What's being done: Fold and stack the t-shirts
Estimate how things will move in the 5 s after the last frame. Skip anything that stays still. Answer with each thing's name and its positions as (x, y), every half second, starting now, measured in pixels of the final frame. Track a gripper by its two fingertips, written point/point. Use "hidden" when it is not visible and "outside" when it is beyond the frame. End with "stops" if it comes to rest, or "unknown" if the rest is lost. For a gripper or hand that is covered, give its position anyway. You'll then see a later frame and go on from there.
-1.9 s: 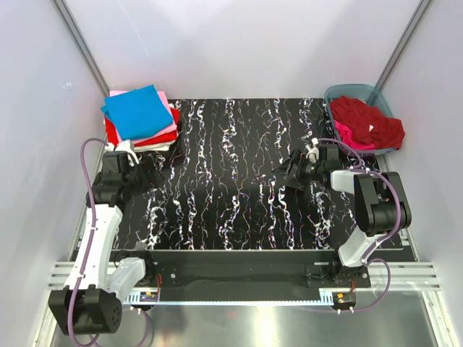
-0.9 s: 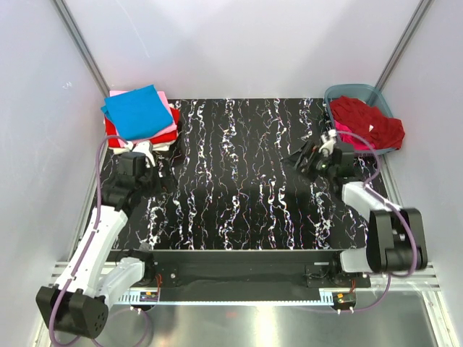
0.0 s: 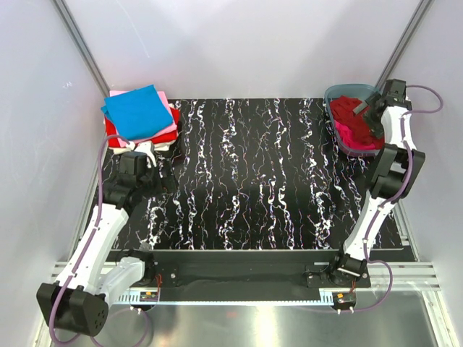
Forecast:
dark red t-shirt: (367, 123) (367, 123) (367, 123) (324, 124) (279, 169) (262, 207) stops
robot's right gripper: (356, 116)/(370, 133) (354, 128)/(367, 143) (361, 136)/(361, 136) (303, 61)/(303, 61) (324, 116)/(348, 130) (297, 165)/(316, 175) (275, 185)/(292, 191) (270, 182)/(287, 185) (270, 176)/(289, 179) (284, 182)/(299, 191) (283, 189)/(296, 197)

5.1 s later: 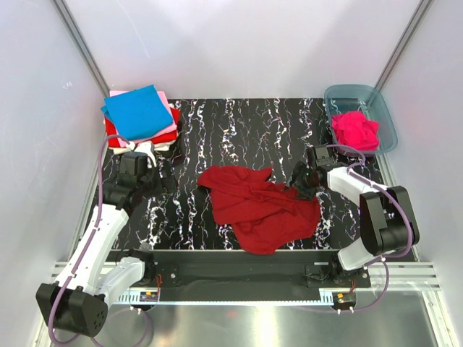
dark red t-shirt: (262, 207) (262, 207) (264, 201) (272, 192) (271, 206) (269, 208) (268, 209) (268, 209) (265, 203) (242, 192) (234, 192)
robot's left gripper: (153, 188)/(177, 184) (153, 188)/(177, 184) (153, 189)/(178, 185) (167, 187)/(189, 180) (201, 184)/(221, 182) (205, 168)/(224, 163) (204, 172)/(219, 166) (217, 166)/(217, 166) (192, 143)/(192, 143) (106, 144)/(106, 144) (106, 114)/(106, 114)
robot's right gripper: (283, 190)/(296, 198) (287, 192)/(290, 194) (292, 163)/(292, 163) (330, 146)/(330, 146) (322, 172)/(322, 172) (319, 179)/(319, 179) (317, 182)/(317, 182) (315, 186)/(315, 186) (323, 170)/(323, 170) (372, 170)/(372, 170) (401, 119)/(401, 119)

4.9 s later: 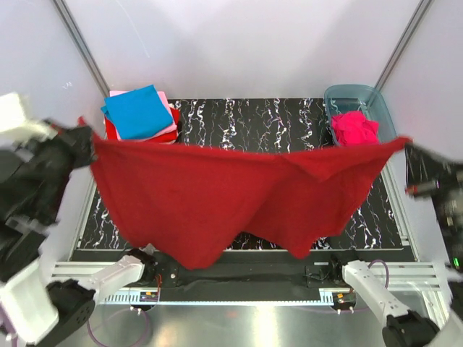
dark red t-shirt: (233, 194) (240, 182) (237, 188) (237, 188) (242, 184) (252, 171) (253, 168) (253, 168) (253, 168) (249, 166) (241, 159)
robot's left gripper: (91, 124)/(91, 124) (159, 107)/(178, 103) (153, 121)/(181, 116) (156, 187)/(181, 183) (173, 178)/(196, 175) (190, 150)/(210, 147) (196, 140)/(220, 138) (214, 195)/(238, 201) (171, 199)/(198, 203) (164, 202)/(191, 205) (164, 201)/(191, 204)
robot's right gripper: (405, 137)/(405, 137) (286, 80)/(308, 86) (286, 106)/(309, 113) (282, 171)/(305, 178) (277, 163)/(298, 167) (284, 130)/(304, 136) (292, 131)/(314, 138) (309, 191)/(325, 206) (310, 191)/(320, 202) (313, 194)/(313, 194) (268, 134)/(282, 142)

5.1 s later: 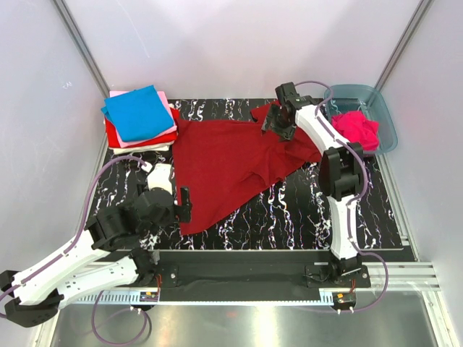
dark red t-shirt: (239, 158) (239, 158) (239, 158) (239, 158) (239, 158) (240, 159) (248, 164) (257, 171) stops
robot's left gripper: (164, 201)/(191, 204) (164, 202)/(191, 205) (164, 202)/(191, 205) (165, 202)/(192, 205) (165, 202)/(192, 205) (164, 201)/(192, 204) (167, 204)/(194, 206) (172, 233)/(197, 228) (177, 241)/(199, 235) (187, 237)/(193, 236) (186, 234)/(186, 234)
robot's right gripper: (264, 134)/(280, 141) (279, 169)/(291, 174) (282, 182)/(291, 187) (280, 169)/(289, 174) (283, 173)/(283, 173) (299, 174)/(299, 174) (321, 212)/(321, 212) (342, 217)/(342, 217) stops

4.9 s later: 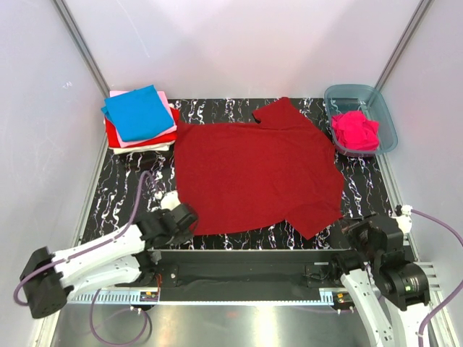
robot's left gripper: (188, 235)/(188, 235) (179, 232)/(179, 232) (178, 215)/(178, 215) (175, 201)/(175, 201) (177, 194)/(177, 194) (177, 188)/(177, 188) (160, 190)/(181, 183) (167, 218)/(186, 207) (175, 206)/(188, 197) (180, 208)/(180, 208) (177, 209)/(177, 209)
robot's right gripper: (340, 219)/(340, 219) (339, 223)/(339, 223) (321, 197)/(321, 197) (311, 165)/(311, 165) (312, 151)/(312, 151) (306, 140)/(307, 141) (297, 144)/(317, 152) (326, 191)/(333, 202) (329, 190)/(331, 194) (334, 194)/(334, 195) (342, 199)/(342, 200)

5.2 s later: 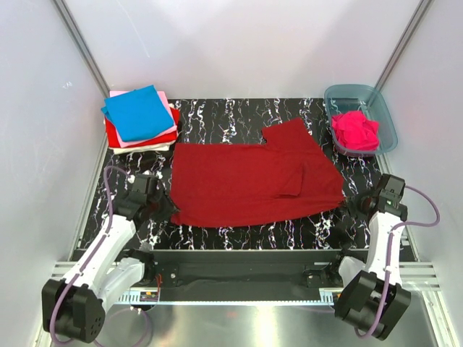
robot's left gripper: (172, 214)/(180, 209) (157, 197)/(180, 189) (152, 195)/(176, 188) (150, 195)/(173, 187) stops
robot's right gripper: (340, 202)/(341, 205) (339, 184)/(344, 201) (301, 191)/(309, 202) (296, 189)/(302, 197) (285, 181)/(290, 186) (272, 120)/(285, 130) (293, 115)/(309, 123) (296, 121)/(310, 126) (297, 123)/(297, 123) (289, 117)/(289, 117) (305, 144)/(305, 144)

